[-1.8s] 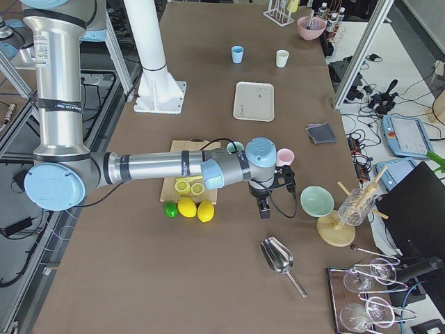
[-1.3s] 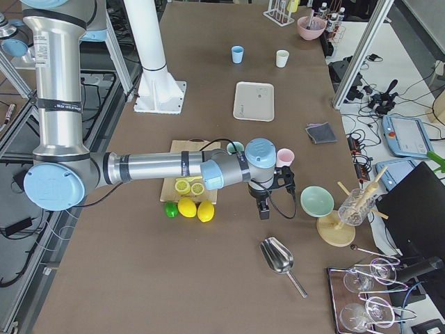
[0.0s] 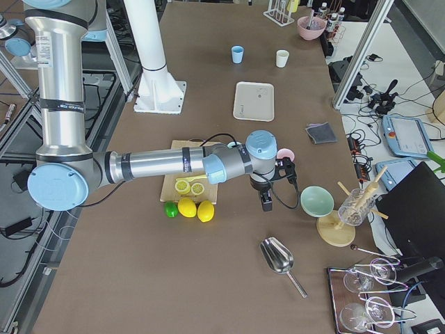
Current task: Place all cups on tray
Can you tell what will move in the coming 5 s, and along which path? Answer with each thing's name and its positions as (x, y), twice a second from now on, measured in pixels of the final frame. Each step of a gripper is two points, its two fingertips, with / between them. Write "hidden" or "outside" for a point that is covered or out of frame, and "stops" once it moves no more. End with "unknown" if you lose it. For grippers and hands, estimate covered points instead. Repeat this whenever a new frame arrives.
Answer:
blue cup: (237, 54) (237, 54) (237, 54) (237, 54) (237, 54) (237, 54) (237, 54) (238, 54) (238, 54) (239, 54) (242, 64)
robot's left gripper: outside/(249, 3) outside/(250, 4) (252, 0)/(249, 5) (251, 0)/(249, 5) (251, 1)/(249, 5) (248, 7)/(248, 12) (242, 22)/(242, 27) (238, 37)/(237, 43) (239, 42)/(238, 47) (238, 46)/(238, 47) (241, 49)/(241, 49)
robot's right gripper: (259, 187)/(265, 208) (254, 168)/(260, 187) (243, 152)/(248, 170) (238, 149)/(242, 166) (235, 152)/(238, 163) (237, 153)/(238, 154) (247, 129)/(248, 130) (249, 114)/(249, 115) (247, 111)/(247, 111) stops

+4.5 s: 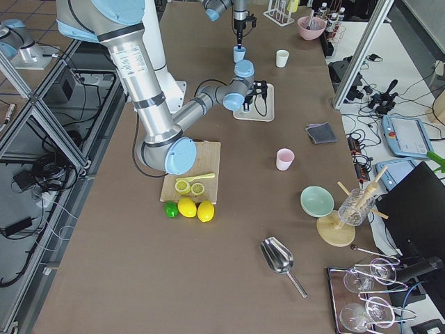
pink cup: (284, 159) (284, 159) (284, 159) (284, 159) (284, 159) (284, 158) (283, 157) (282, 155) (274, 135) (267, 114) (263, 107)
blue cup: (238, 54) (242, 64) (245, 74) (249, 83) stops
robot's left gripper: (238, 46)/(238, 47) (241, 49)/(241, 49) (250, 63)/(250, 63) (248, 76)/(248, 76) (254, 61)/(254, 68) (259, 50)/(259, 58) (266, 40)/(265, 48) (272, 35)/(271, 44) (278, 39)/(278, 47) (282, 42)/(283, 50) (280, 51)/(281, 55)
robot's right gripper: (246, 108)/(246, 109) (247, 108)/(247, 108) (252, 101)/(252, 114) (267, 113)/(268, 129) (279, 136)/(280, 153) (284, 147)/(285, 164) (282, 155)/(282, 170) (281, 160)/(281, 161) (279, 133)/(279, 134) (266, 114)/(266, 114) (260, 108)/(260, 110)

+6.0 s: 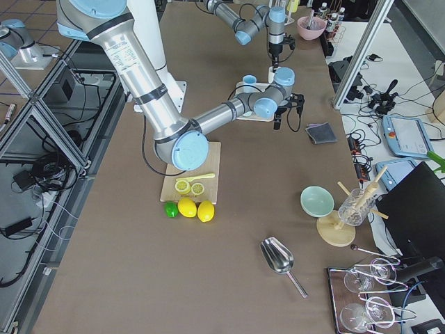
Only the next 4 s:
white cup: (274, 75) (269, 82) (266, 86) stops
robot's left gripper: (273, 71)/(273, 71) (266, 77)/(266, 81) (275, 48)/(274, 56) (273, 16)/(270, 24) outside/(257, 5) outside/(251, 2) outside/(248, 2) stops
robot's right gripper: (277, 114)/(276, 129) (280, 121)/(279, 136) (284, 125)/(284, 141) (287, 150)/(290, 169) (287, 177)/(290, 198) (283, 185)/(287, 207) (279, 192)/(283, 215) (273, 198)/(276, 221) (269, 199)/(273, 222)

